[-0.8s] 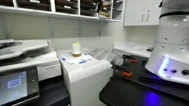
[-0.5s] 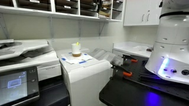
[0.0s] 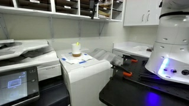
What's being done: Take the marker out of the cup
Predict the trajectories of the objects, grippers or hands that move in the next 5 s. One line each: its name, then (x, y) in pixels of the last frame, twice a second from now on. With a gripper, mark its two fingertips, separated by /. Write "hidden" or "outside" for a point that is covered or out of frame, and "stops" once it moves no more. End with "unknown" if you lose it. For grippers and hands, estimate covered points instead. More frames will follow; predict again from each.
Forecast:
gripper: (92, 19)/(91, 17) (86, 29)/(88, 30) (85, 31)/(87, 32) (89, 31)/(90, 31) (81, 35)/(84, 36) (77, 40)/(82, 41) (75, 42)/(80, 43) (74, 43)/(79, 44) (75, 45)/(78, 45) (76, 46)/(78, 47) (76, 46)/(77, 46)

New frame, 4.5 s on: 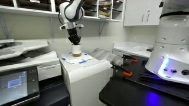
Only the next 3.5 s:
yellow marker: (76, 49) (77, 46) (77, 44) (78, 40) (80, 36) (80, 41) (80, 50) (80, 57)
gripper: (76, 46)/(78, 47) (76, 46)/(77, 46) (76, 42)/(78, 42) (77, 37)/(79, 37) (79, 34)/(80, 34) (79, 38)/(81, 38) (79, 47)/(80, 47) (76, 49)/(79, 49)

